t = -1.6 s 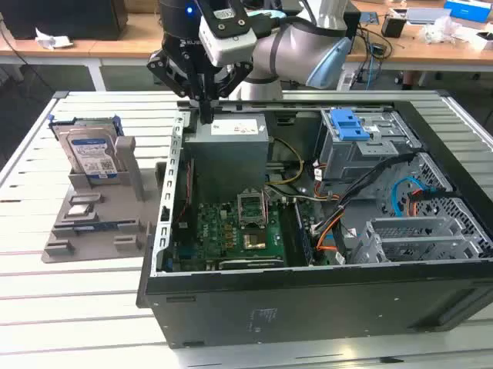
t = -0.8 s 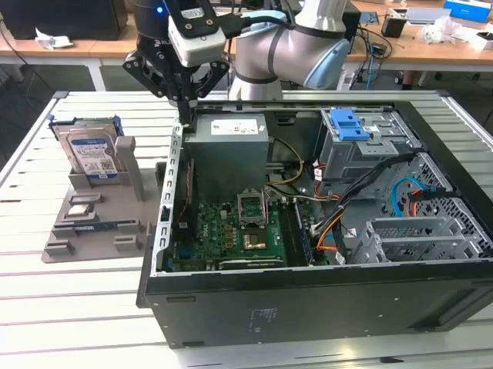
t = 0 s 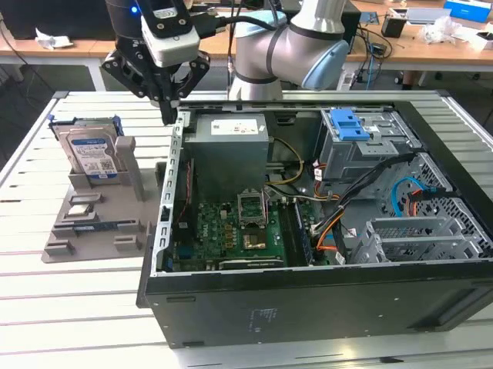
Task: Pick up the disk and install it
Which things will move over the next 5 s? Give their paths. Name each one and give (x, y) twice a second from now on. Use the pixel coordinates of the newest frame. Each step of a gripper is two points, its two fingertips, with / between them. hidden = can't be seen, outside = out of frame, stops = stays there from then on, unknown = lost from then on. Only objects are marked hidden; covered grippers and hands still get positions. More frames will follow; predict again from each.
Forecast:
gripper: (177, 122)/(177, 122) (162, 122)/(161, 122) (151, 123)/(150, 123) (140, 123)/(140, 123) (127, 123)/(126, 123) (117, 123)/(117, 123) (104, 123)/(103, 123) (91, 124)/(91, 124) (81, 124)/(81, 124) (74, 124)/(73, 124) (64, 124)/(64, 124)

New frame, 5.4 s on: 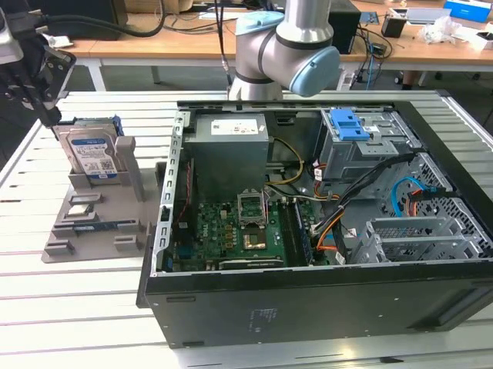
gripper: (58, 124)/(58, 124) (47, 125)/(47, 125) (37, 125)/(37, 125) (25, 125)/(25, 125) (17, 125)/(17, 125) (0, 126)/outside outside outside outside outside outside

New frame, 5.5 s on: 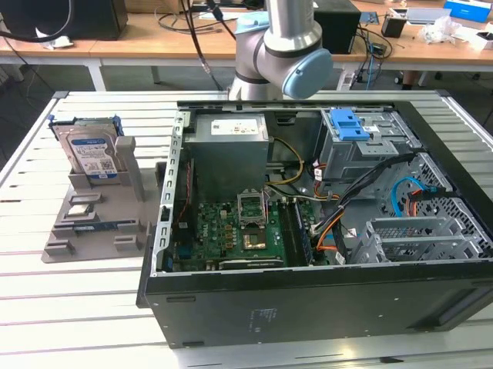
gripper: outside outside outside outside (5, 126)/(4, 126) (33, 127)/(32, 127) (47, 125)/(46, 125) stops

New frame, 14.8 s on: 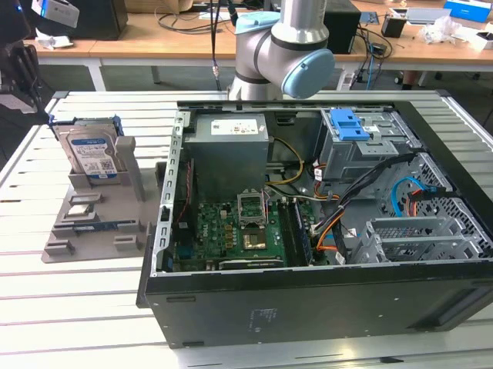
gripper: (43, 125)/(43, 125) (43, 126)/(43, 126) (42, 127)/(42, 127) (42, 127)/(42, 127) (42, 127)/(42, 127) (45, 124)/(40, 130) (48, 119)/(35, 134) (49, 117)/(34, 135) (51, 114)/(36, 131) (54, 109)/(39, 126) (56, 107)/(42, 123)

